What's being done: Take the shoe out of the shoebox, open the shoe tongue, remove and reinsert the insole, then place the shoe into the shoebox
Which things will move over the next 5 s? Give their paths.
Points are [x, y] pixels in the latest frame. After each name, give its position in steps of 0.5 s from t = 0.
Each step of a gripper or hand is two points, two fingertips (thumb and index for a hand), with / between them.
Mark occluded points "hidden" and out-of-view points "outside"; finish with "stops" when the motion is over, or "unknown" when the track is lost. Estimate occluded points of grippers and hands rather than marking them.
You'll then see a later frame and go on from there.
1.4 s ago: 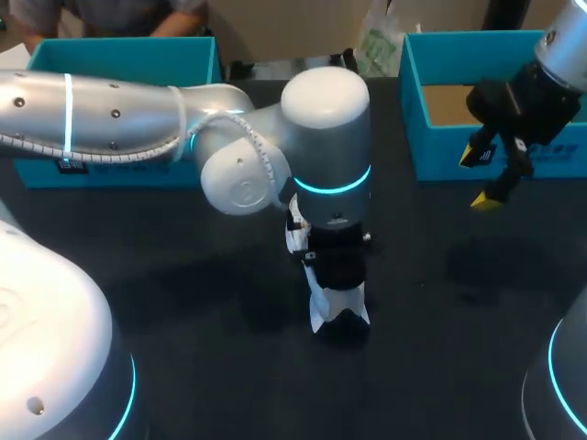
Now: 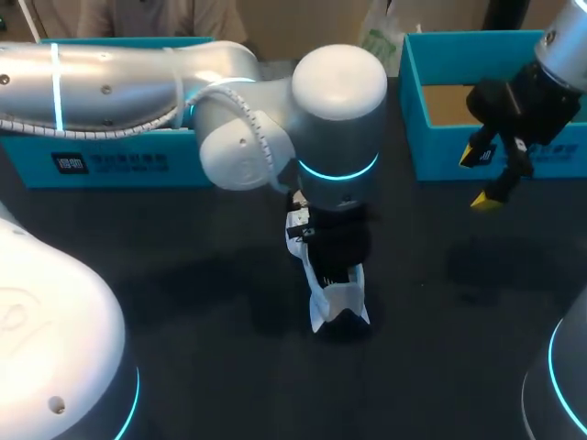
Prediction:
robot's left gripper: [333, 255]/[332, 255] [343, 254]/[308, 263] [349, 250]/[301, 261] [351, 236]/[303, 248] [349, 217]/[301, 230] [336, 200]/[308, 208] [334, 225]/[313, 230] [336, 233]/[318, 238] [335, 243]/[319, 246] [336, 227]/[311, 239] [346, 223]/[303, 246]

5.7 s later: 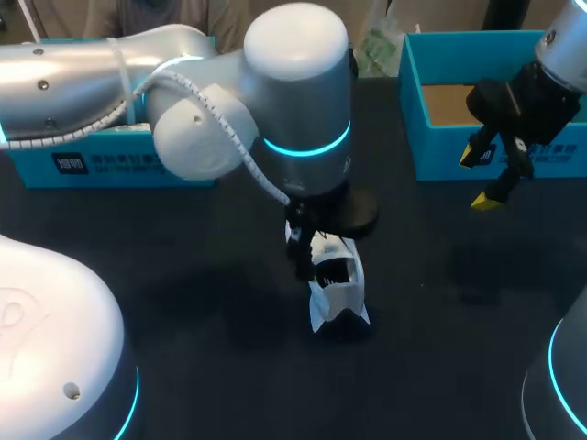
white sneaker with black heel: [327, 263] [327, 263] [327, 263] [327, 263] [327, 263] [333, 254] [326, 236] [317, 205] [311, 181] [295, 167] [249, 138]
robot's left gripper: [328, 234]/[311, 277] [327, 261]/[330, 312] [328, 275]/[337, 323] [337, 288]/[346, 330] [342, 305]/[348, 330] [345, 318]/[347, 326] [331, 300]/[332, 309] [322, 266]/[322, 275] [316, 249]/[317, 259] [296, 231]/[296, 240] [240, 198]/[238, 206]

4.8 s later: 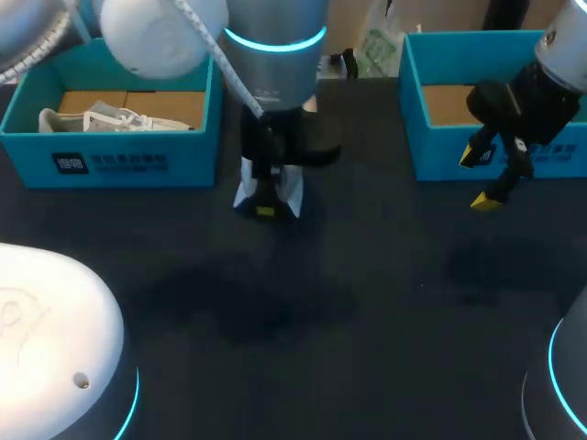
white sneaker with black heel: [276, 146] [208, 126] [135, 110] [89, 90] [44, 70] [30, 51] [37, 33] [41, 22] [44, 13] [50, 7] [59, 5]
robot's left gripper: [268, 204]/[267, 213] [196, 184]/[194, 192] [118, 167]/[116, 174] [57, 146]/[54, 154] [16, 127]/[13, 134] [16, 105]/[13, 111] [25, 79]/[23, 85] [24, 55]/[22, 60] [28, 43]/[26, 49] [27, 43]/[25, 48] [12, 33]/[6, 38]

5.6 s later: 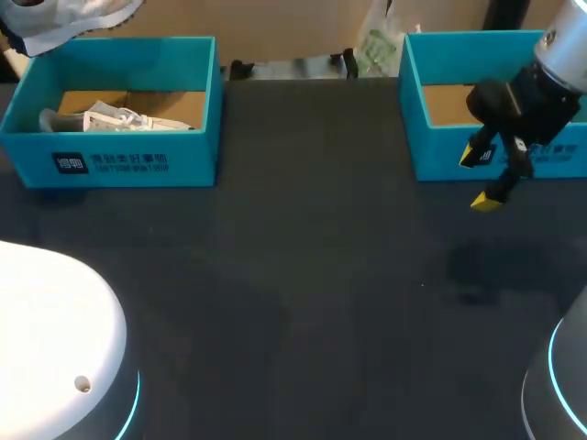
white sneaker with black heel: [70, 4] [86, 13] [87, 19] [94, 29] [106, 43] [113, 57] [123, 72] [132, 84] [135, 90] stops
robot's left gripper: [9, 29]/outside [12, 26]/[3, 26] [11, 28]/[2, 28] [24, 38]/[16, 38] [37, 53]/[28, 53] [45, 64]/[36, 64] [56, 79]/[48, 79] [67, 88]/[60, 88] [73, 95]/[65, 95] [79, 93]/[59, 91] [84, 76]/[44, 75]

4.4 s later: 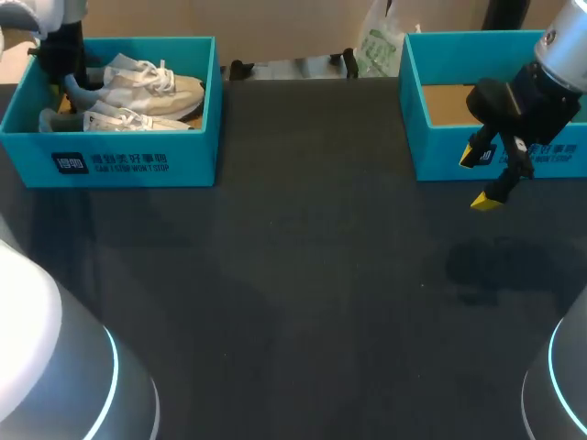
person's hand: outside outside outside outside [146, 28]/[138, 34] [174, 16]/[165, 21] outside outside [326, 37]/[316, 38] outside [276, 57]/[268, 65]
robot's left gripper: [76, 95]/[63, 93] [85, 80]/[45, 79] [72, 60]/[30, 64] [65, 61]/[21, 66] [60, 87]/[16, 87] [56, 103]/[17, 101] [52, 115]/[29, 113] [54, 126]/[34, 123] [58, 135]/[38, 133] [64, 141]/[41, 139] [54, 140]/[48, 140]

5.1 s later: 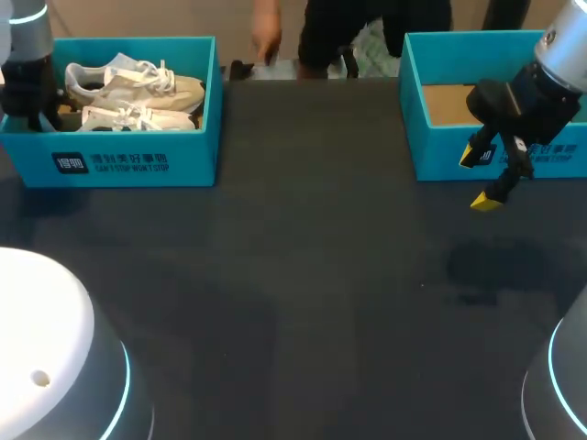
white sneaker with black side logo: [117, 129] [106, 106] [88, 76] [77, 59] [66, 43] [72, 42] [103, 59] [140, 78] [185, 93] [235, 119] [266, 140]
robot's left gripper: [52, 140]/[46, 139] [36, 112]/[30, 111] [14, 81]/[6, 80] outside outside outside [11, 61]/[3, 60] [53, 83]/[45, 81] [95, 101]/[86, 100] [143, 123]/[134, 122] [185, 160]/[176, 158]

